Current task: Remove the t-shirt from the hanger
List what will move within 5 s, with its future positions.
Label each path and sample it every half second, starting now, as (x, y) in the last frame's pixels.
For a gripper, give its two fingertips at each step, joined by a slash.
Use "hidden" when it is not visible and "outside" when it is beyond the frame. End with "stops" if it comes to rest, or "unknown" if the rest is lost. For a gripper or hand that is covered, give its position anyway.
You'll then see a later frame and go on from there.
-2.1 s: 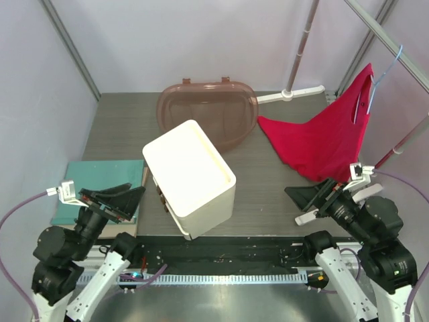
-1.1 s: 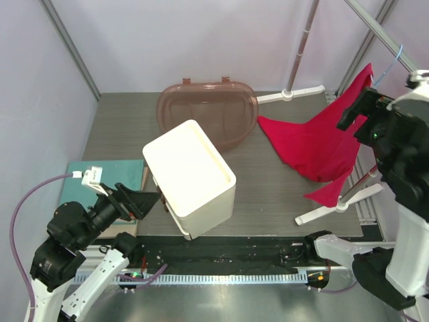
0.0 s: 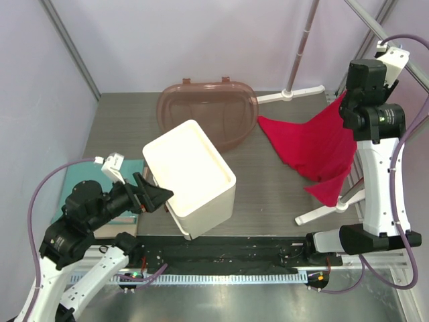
red t-shirt: (325, 140) (322, 138) (320, 133) (318, 127) (306, 129) (293, 140) (296, 151) (297, 162) (295, 167) (291, 171) (287, 171)
blue wire hanger: (372, 94) (375, 92) (376, 87) (361, 79) (329, 88) (301, 110) (301, 120) (303, 128) (303, 137) (302, 147) (302, 154)
robot's left gripper: (157, 192)/(172, 191) (160, 184)/(176, 183) (161, 181)/(177, 180) (161, 180)/(177, 180) (164, 174)/(180, 174) (231, 129)/(243, 131) (255, 105)/(274, 111) (261, 109)/(277, 114) (273, 112)/(274, 112) (270, 102)/(270, 102) (263, 88)/(263, 88)
robot's right gripper: (360, 98)/(375, 104) (368, 96)/(372, 97) (368, 90)/(369, 90) (359, 71)/(360, 72) (317, 89)/(317, 89) (293, 111)/(294, 111) (295, 118)/(295, 118) (297, 126)/(297, 126) (297, 134)/(297, 134) (296, 147)/(296, 147) (299, 161)/(299, 161)

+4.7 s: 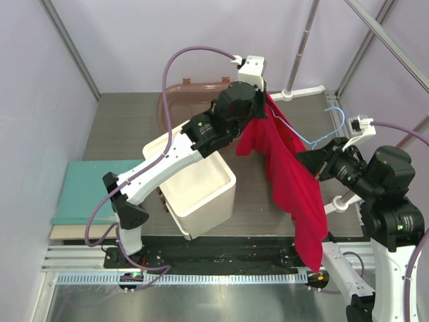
red t-shirt: (291, 172) (285, 171) (285, 171) (284, 169) (272, 166) (273, 162) (271, 164) (268, 169) stops
blue wire hanger: (303, 150) (301, 157) (306, 155) (315, 135) (301, 87) (317, 57) (320, 51) (317, 74) (318, 100) (324, 114) (332, 119)
robot's left gripper: (264, 94)/(264, 94) (262, 90)/(262, 90) (264, 96)/(264, 96) (261, 104)/(261, 104) (261, 105)/(261, 105) (260, 118)/(260, 118) (264, 113)/(264, 113) (252, 132)/(269, 136) (264, 156)/(284, 171) (289, 141)/(313, 156) (301, 150)/(314, 159)
robot's right gripper: (298, 153)/(298, 153) (296, 166)/(297, 166) (300, 166)/(301, 166) (305, 145)/(306, 145) (294, 95)/(295, 95) (323, 49)/(323, 49) (307, 38)/(308, 38) (316, 69)/(316, 69) (313, 99)/(313, 99) (321, 110)/(321, 110) (330, 116)/(331, 116)

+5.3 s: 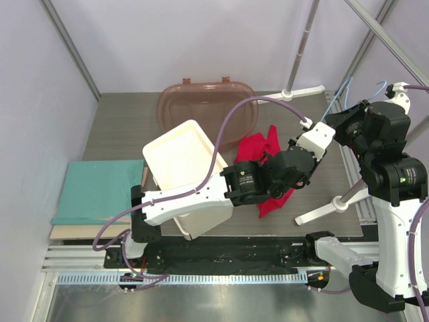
blue wire hanger: (335, 120) (345, 115) (352, 111) (377, 111) (389, 117) (393, 117) (371, 130) (356, 107) (343, 106) (339, 108) (347, 106)
robot's left gripper: (309, 153)/(314, 156) (307, 155)/(307, 155) (319, 141)/(319, 141) (348, 141)/(348, 142) (359, 145)/(359, 146) (365, 143)/(365, 143) (339, 157)/(340, 157) (323, 135)/(323, 135) (309, 142)/(309, 142) (309, 142)/(309, 142) (270, 143)/(286, 154)
robot's right gripper: (329, 118)/(330, 119) (327, 123)/(343, 135) (395, 178)/(405, 186) (417, 217)/(425, 223) (401, 206)/(409, 212) (405, 209)/(413, 215) (368, 161)/(386, 175) (344, 118)/(359, 132) (314, 115)/(325, 125) (308, 119)/(310, 122) (308, 114)/(308, 115)

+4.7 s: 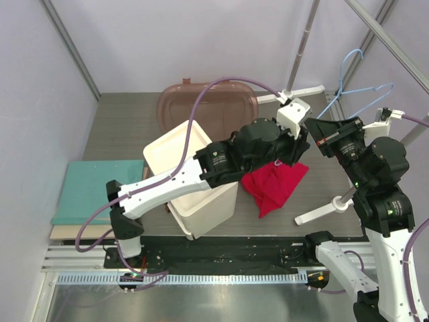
blue wire hanger: (338, 109) (356, 102) (369, 101) (377, 112) (384, 122) (388, 118) (388, 118) (385, 123) (383, 122) (383, 119) (386, 125)
robot's left gripper: (302, 139)/(309, 145) (228, 140)/(244, 150) (209, 152)/(224, 159) (208, 151)/(223, 159) (208, 157)/(224, 164) (192, 165)/(210, 172) (190, 167)/(208, 173) (193, 168)/(211, 175) (181, 167)/(199, 173) (166, 166)/(183, 172) (162, 169)/(179, 174)
robot's right gripper: (306, 119)/(306, 119) (318, 101)/(318, 101) (342, 89)/(342, 89) (346, 99)/(344, 105) (339, 111)/(345, 134) (300, 146)/(321, 153) (273, 152)/(292, 154) (250, 188)/(274, 186) (251, 185)/(274, 188) (253, 182)/(273, 189) (263, 188)/(265, 189)

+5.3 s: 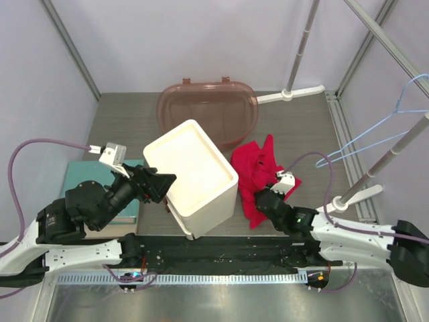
red t-shirt: (262, 179) (262, 182) (250, 166) (238, 111) (226, 81) (219, 75) (217, 104) (218, 105) (220, 109) stops
blue wire hanger: (387, 128) (387, 122) (391, 126) (394, 120) (392, 123) (388, 129) (387, 131) (387, 129) stops
robot's left gripper: (159, 169)/(176, 175) (160, 170)/(178, 175) (161, 170)/(179, 176) (165, 172)/(183, 178) (162, 169)/(181, 174) (167, 165)/(187, 172) (166, 164)/(187, 171) (171, 162)/(192, 170) (178, 163)/(199, 172) (173, 167)/(194, 175) (160, 186)/(175, 192)
robot's right gripper: (258, 194)/(259, 194) (260, 186)/(261, 186) (249, 147)/(249, 147) (239, 80)/(240, 80) (229, 50)/(230, 50) (228, 69)/(228, 69) (232, 95)/(233, 95) (227, 103)/(227, 103) (217, 114)/(228, 116) (227, 99)/(248, 100) (233, 152)/(257, 151)

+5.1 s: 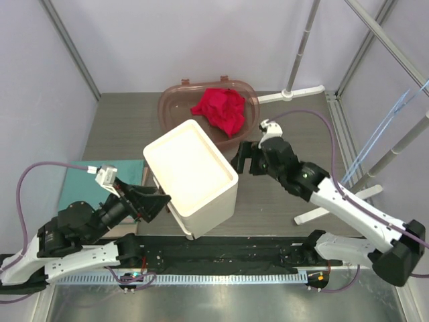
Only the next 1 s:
robot's left gripper: (159, 189)/(171, 195) (185, 219)/(187, 234) (205, 244)/(198, 258)
robot's right gripper: (234, 161)/(257, 160) (244, 186)/(261, 185) (253, 186)/(260, 186)

